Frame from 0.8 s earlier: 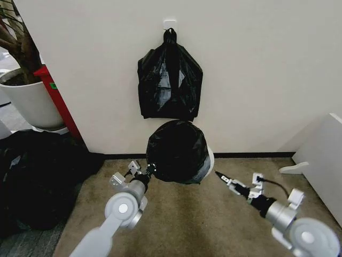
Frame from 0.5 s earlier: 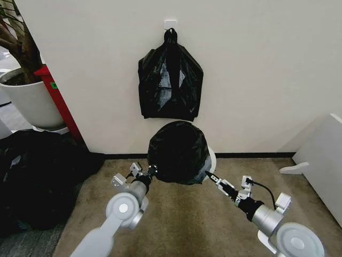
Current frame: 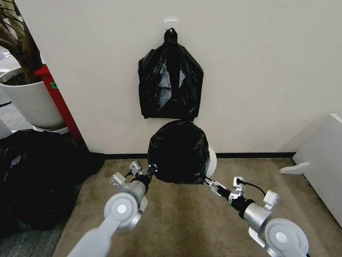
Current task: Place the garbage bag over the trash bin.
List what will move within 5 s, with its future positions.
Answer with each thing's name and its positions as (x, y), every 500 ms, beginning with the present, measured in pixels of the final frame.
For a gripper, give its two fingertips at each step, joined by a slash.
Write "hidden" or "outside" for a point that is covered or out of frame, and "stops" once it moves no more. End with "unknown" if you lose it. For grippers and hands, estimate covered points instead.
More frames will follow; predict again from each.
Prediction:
black garbage bag: (178, 153) (183, 155) (186, 162) (194, 169) (198, 169) (200, 168) (203, 168) (205, 170) (209, 171) stops
white trash bin: (183, 154) (186, 155) (188, 163) (195, 170) (199, 170) (201, 169) (203, 170) (206, 171) (209, 172) stops
robot's left gripper: (158, 162)/(158, 162) (161, 163)/(161, 162) (157, 164)/(157, 164) (168, 163)/(168, 162) (171, 162)/(171, 162) (172, 160)/(172, 160) (174, 159)/(174, 159) (175, 159)/(175, 159) (178, 160)/(179, 160) stops
robot's right gripper: (213, 181)/(203, 175) (221, 185)/(210, 181) (222, 166)/(204, 173) (190, 159)/(177, 159) (193, 163)/(192, 163) (195, 162)/(195, 162) (200, 164)/(200, 163) (202, 164)/(202, 164) (207, 165)/(207, 165) (210, 165)/(209, 165) (206, 164)/(203, 163)

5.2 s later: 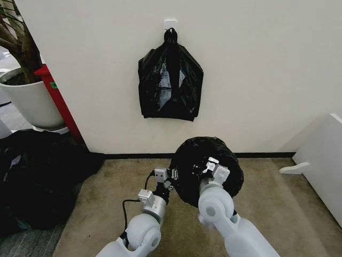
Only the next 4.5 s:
black garbage bag: (207, 171) (197, 174) (188, 177) (191, 188) (192, 193) stops
white trash bin: (207, 172) (197, 175) (188, 178) (191, 192) (191, 196) stops
robot's left gripper: (176, 161)/(177, 161) (167, 166)/(167, 166) (162, 179)/(163, 178) (166, 187)/(166, 187) (165, 191)/(166, 191) (163, 192)/(168, 190) (155, 194)/(169, 189) (155, 183)/(173, 178) (123, 163)/(144, 170) (89, 198)/(116, 199)
robot's right gripper: (203, 164)/(196, 161) (201, 155)/(183, 151) (273, 140)/(249, 140) (280, 169)/(256, 168) (277, 171)/(253, 169) (280, 174)/(257, 170) (280, 173)/(257, 169) (276, 171)/(253, 167) (287, 181)/(263, 180) (280, 196)/(252, 193)

